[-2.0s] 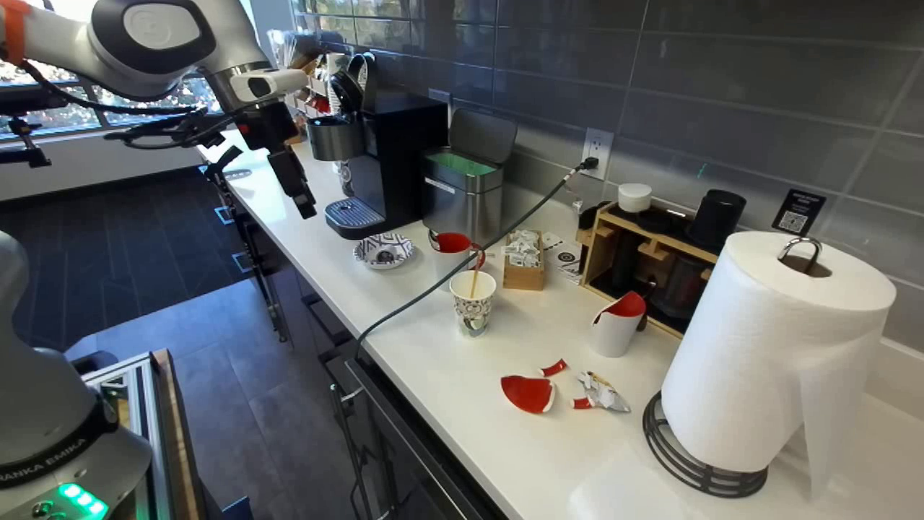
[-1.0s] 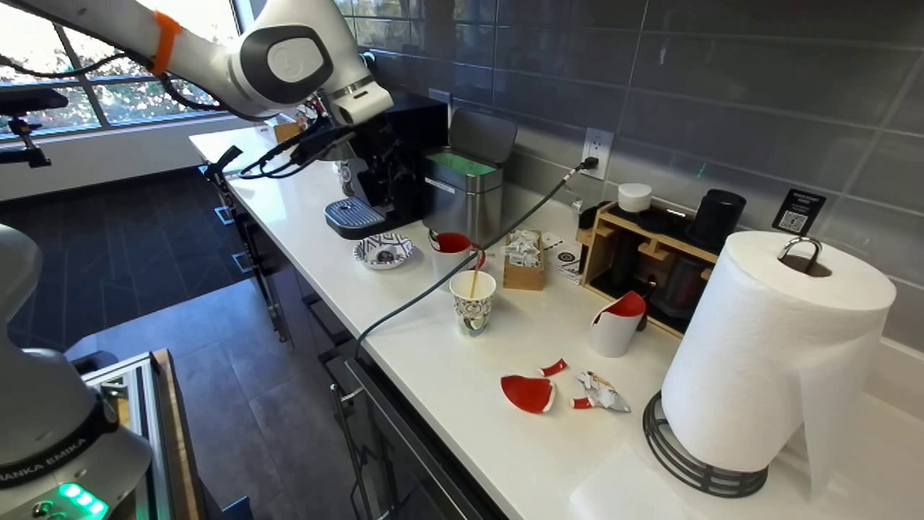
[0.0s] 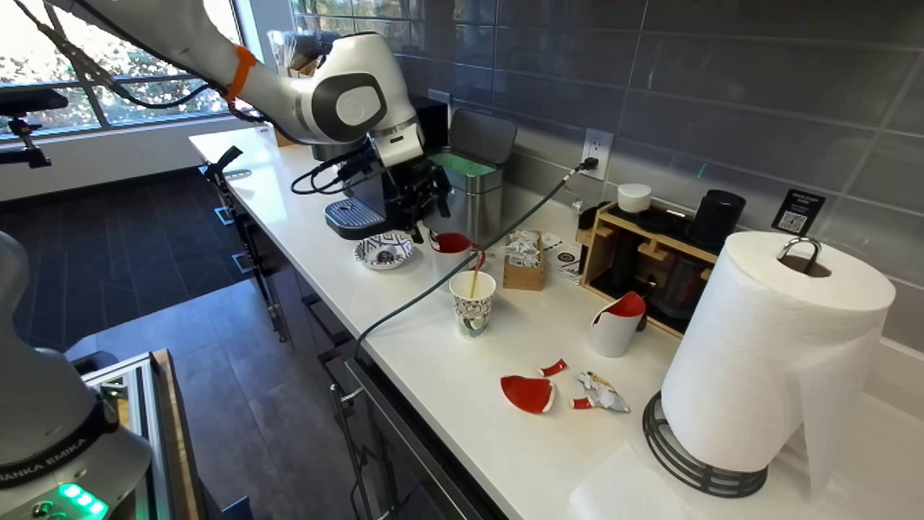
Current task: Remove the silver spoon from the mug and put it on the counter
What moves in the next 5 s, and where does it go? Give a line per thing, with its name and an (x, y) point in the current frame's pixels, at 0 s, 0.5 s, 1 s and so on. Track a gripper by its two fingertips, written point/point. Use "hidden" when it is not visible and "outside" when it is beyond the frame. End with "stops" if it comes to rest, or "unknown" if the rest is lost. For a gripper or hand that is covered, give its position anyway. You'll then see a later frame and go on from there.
gripper: (421, 242)/(445, 217) (424, 244)/(449, 221) (430, 252)/(448, 235) (439, 239)/(443, 236) (436, 236)/(439, 233) (430, 235)/(449, 218) (424, 233)/(451, 211) (415, 234)/(450, 218) (415, 234)/(453, 226) (424, 235)/(445, 233) (434, 229)/(437, 229)

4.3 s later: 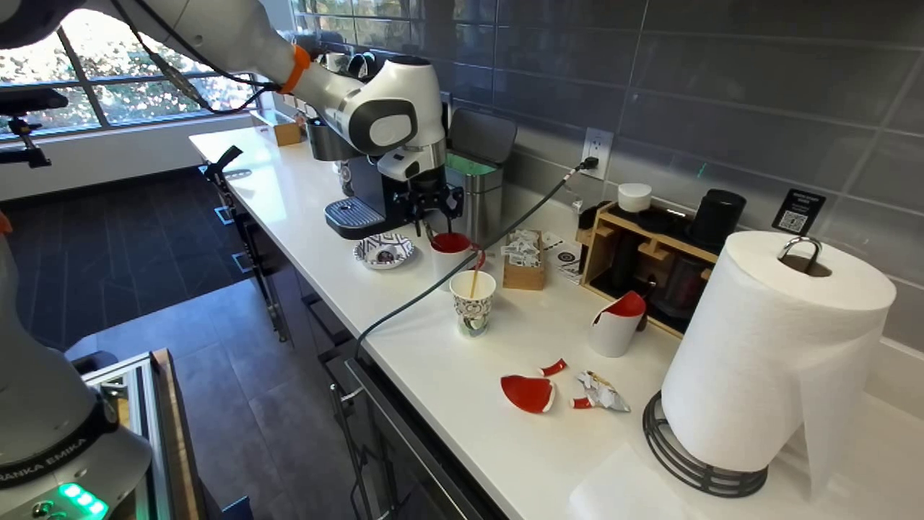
silver spoon: (439, 246) (443, 244) (440, 221) (435, 202) (424, 206) (424, 223) (428, 234) (433, 245) (434, 249) stops
gripper: (420, 235)/(449, 232) (432, 233)/(438, 233) (435, 215)/(438, 215) (425, 189)/(428, 188) (399, 194)/(402, 193) (402, 213)/(403, 212) (408, 232)/(409, 230) (410, 249)/(411, 247) (424, 248)/(426, 246) (418, 244)/(418, 242) (421, 255)/(422, 253)

